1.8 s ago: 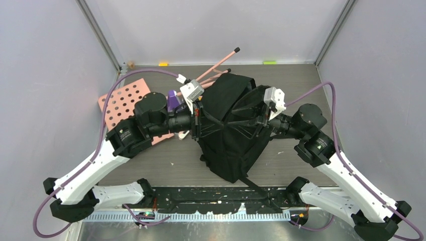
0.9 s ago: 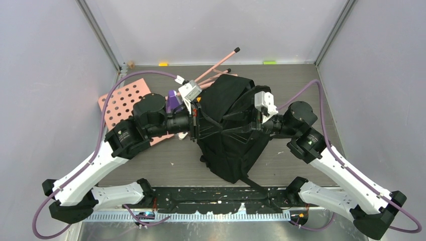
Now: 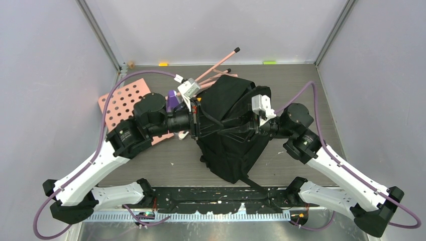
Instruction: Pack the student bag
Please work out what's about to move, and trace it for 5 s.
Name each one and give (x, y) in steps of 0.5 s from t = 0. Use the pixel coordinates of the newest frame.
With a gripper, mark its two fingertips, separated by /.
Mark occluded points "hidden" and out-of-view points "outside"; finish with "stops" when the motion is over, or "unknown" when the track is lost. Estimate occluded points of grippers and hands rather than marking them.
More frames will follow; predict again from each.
robot's left gripper: (224, 126)/(224, 126) (226, 124)/(226, 124) (211, 118)/(217, 130) (213, 120)/(221, 129) (219, 122)/(227, 132) (219, 126)/(220, 127) (209, 136)/(209, 137) (201, 137)/(202, 137) (206, 109)/(218, 132) (233, 88)/(246, 110) (237, 92)/(238, 92)
robot's right gripper: (218, 131)/(218, 123) (218, 126)/(218, 125) (221, 119)/(221, 118) (222, 114)/(222, 113) (222, 112)/(222, 112) (224, 110)/(224, 110) (231, 94)/(231, 94) (251, 81)/(251, 81) (260, 81)/(260, 81) stops

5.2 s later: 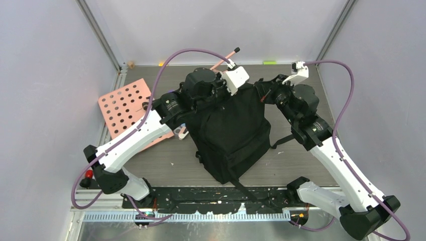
black backpack: (230, 128) (228, 129) (227, 129) (226, 128) (226, 127) (221, 128) (219, 129) (228, 123) (249, 110) (263, 111) (265, 110)
robot's left gripper: (234, 90)/(235, 90) (230, 89)/(230, 90) (227, 86)/(227, 86) (226, 85)/(227, 85) (224, 82)/(224, 82) (224, 84)/(224, 85) (221, 87)/(221, 88) (232, 86)/(233, 86) (271, 69)/(271, 70) (258, 65)/(266, 82) (226, 101)/(235, 113)
robot's right gripper: (258, 83)/(258, 83) (262, 91)/(262, 91) (263, 96)/(263, 96) (265, 100)/(265, 100) (271, 108)/(271, 108) (272, 110)/(283, 115) (241, 97)/(255, 87) (232, 91)/(233, 90) (278, 80)/(279, 80) (293, 92)/(294, 92) (294, 91)/(294, 91)

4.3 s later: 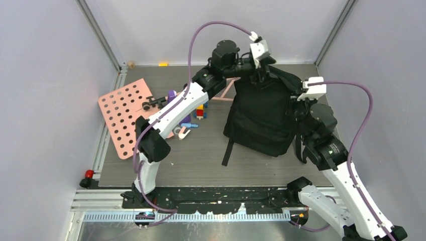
robot's left gripper: (276, 62)/(281, 78) (228, 87)/(238, 102) (229, 114)/(235, 120) (234, 118)/(242, 125) (234, 111)/(244, 119) (238, 111)/(243, 115) (240, 115)/(241, 115) (240, 116)/(240, 116) (240, 116)/(240, 116) (238, 115)/(239, 115) (235, 112)/(235, 112)
robot's right gripper: (291, 92)/(292, 92) (294, 91)/(295, 91) (294, 92)/(294, 92) (294, 93)/(298, 93) (305, 99)/(322, 103) (267, 119)/(277, 121) (235, 132)/(243, 133) (232, 128)/(240, 129) (235, 128)/(237, 128) (254, 130)/(254, 130) (281, 139)/(281, 139)

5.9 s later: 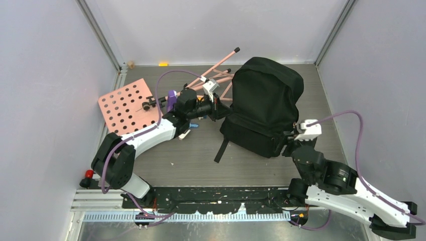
pink and white stapler: (184, 133) (184, 133) (184, 133) (184, 133) (184, 133) hidden hidden (184, 134) (185, 135) hidden (230, 131)
robot's left gripper: (231, 110)/(231, 111) (231, 110)/(231, 111) (227, 110)/(230, 112) (214, 108)/(222, 115) (194, 127)/(206, 132) (183, 130)/(199, 136) (179, 127)/(196, 133) (180, 130)/(194, 134) (182, 134)/(192, 136) (189, 134)/(195, 136) (225, 131)/(229, 135)
robot's right gripper: (274, 134)/(289, 134) (247, 128)/(260, 121) (248, 128)/(255, 124) (237, 142)/(247, 135) (234, 141)/(240, 136) (235, 136)/(244, 129) (234, 134)/(244, 126) (234, 134)/(245, 127) (236, 133)/(247, 126) (242, 128)/(253, 122) (253, 116)/(266, 111)

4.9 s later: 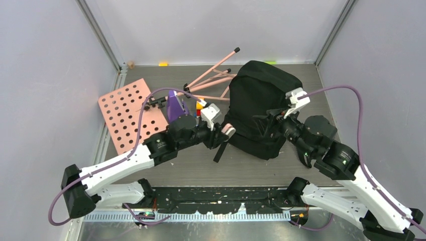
pink and white stapler: (228, 131) (246, 128) (248, 127) (246, 133) (247, 132) (247, 132) (247, 132) (248, 134) (251, 136) hidden hidden
robot's left gripper: (223, 131)/(228, 135) (243, 127)/(247, 133) (247, 123)/(251, 129) (238, 132)/(245, 142) (239, 122)/(249, 134) (243, 119)/(253, 130) (235, 128)/(245, 138) (242, 128)/(248, 134) (246, 131)/(252, 139) (216, 115)/(232, 127) (179, 128)/(196, 132)
robot's right gripper: (253, 117)/(265, 111) (255, 117)/(268, 111) (256, 117)/(269, 112) (257, 117)/(270, 112) (257, 118)/(270, 113) (258, 118)/(271, 113) (257, 119)/(270, 114) (258, 119)/(271, 115) stops

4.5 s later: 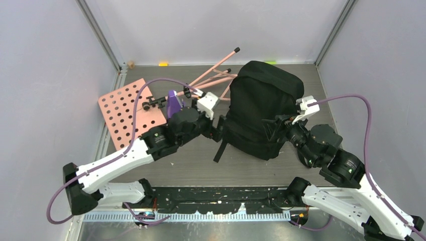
small blue pen: hidden hidden hidden hidden hidden hidden hidden (196, 132) hidden (205, 135) (211, 127)
robot's left gripper: (211, 115)/(228, 126) (179, 128)/(196, 132) (184, 124)/(199, 128) (190, 129)/(204, 133) (192, 124)/(207, 132) (190, 121)/(201, 131) (191, 122)/(200, 130) (197, 138)/(207, 146) (195, 139)/(205, 145) (196, 144)/(201, 146) (202, 131)/(207, 134)
robot's right gripper: (261, 120)/(275, 116) (260, 121)/(274, 116) (264, 121)/(279, 117) (265, 122)/(279, 117) (263, 122)/(278, 118) (267, 123)/(282, 119) (271, 124)/(286, 120) (270, 124)/(285, 120) (268, 125)/(282, 120) (270, 125)/(284, 121) (249, 121)/(261, 119)

